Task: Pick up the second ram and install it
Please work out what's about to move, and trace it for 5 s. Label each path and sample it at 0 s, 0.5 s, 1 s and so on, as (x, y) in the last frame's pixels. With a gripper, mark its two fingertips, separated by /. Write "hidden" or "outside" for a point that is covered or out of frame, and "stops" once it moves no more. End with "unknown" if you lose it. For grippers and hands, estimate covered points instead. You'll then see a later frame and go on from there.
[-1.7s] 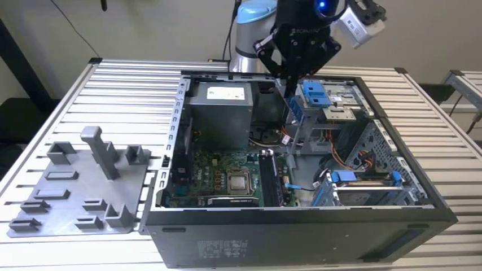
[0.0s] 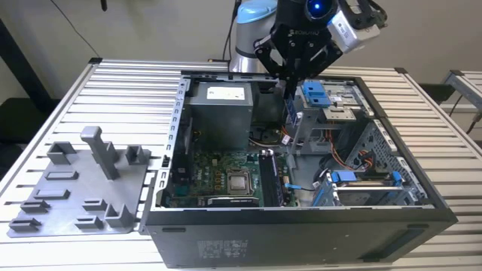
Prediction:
RAM stick: (289, 99) (290, 100) (290, 100) (291, 101) (291, 105) (292, 108) (292, 110) (291, 113) (291, 115) (290, 118) (290, 121)
black two-finger gripper: (287, 97)/(291, 96) (287, 98)/(292, 98) (288, 99)/(292, 99) (288, 101)/(293, 101) (289, 104)/(294, 104) (290, 107)/(294, 107) (289, 109)/(294, 109) (289, 112)/(293, 112) (289, 114)/(293, 114) (288, 117)/(293, 117) (288, 119)/(292, 119)

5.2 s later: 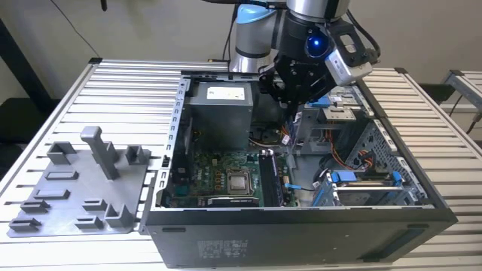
RAM stick: (290, 122) (289, 124) (289, 126) (288, 129) (287, 132) (286, 136) (284, 140) (283, 144) (281, 148) (280, 151) (278, 154)
black two-finger gripper: (288, 120)/(292, 120) (287, 123)/(292, 123) (286, 125)/(291, 125) (286, 128)/(291, 128) (285, 131)/(290, 131) (284, 134)/(288, 134) (282, 138)/(287, 138) (280, 142)/(285, 142) (279, 146)/(283, 146) (277, 150)/(282, 150) (276, 153)/(280, 153)

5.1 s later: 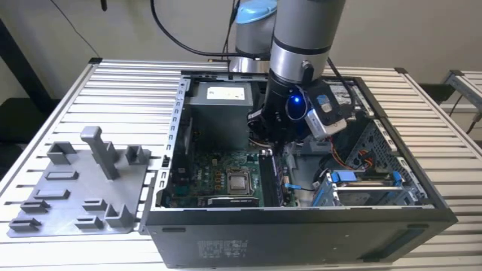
RAM stick: (278, 155) (276, 158) (274, 161) (273, 165) (271, 167) (270, 170) (269, 172) (269, 173) stops
black two-finger gripper: (276, 154)/(280, 154) (273, 156)/(278, 156) (272, 160)/(276, 160) (270, 163)/(275, 163) (269, 166)/(274, 166) (268, 168)/(272, 168) (267, 171)/(271, 171) (266, 172)/(271, 172) stops

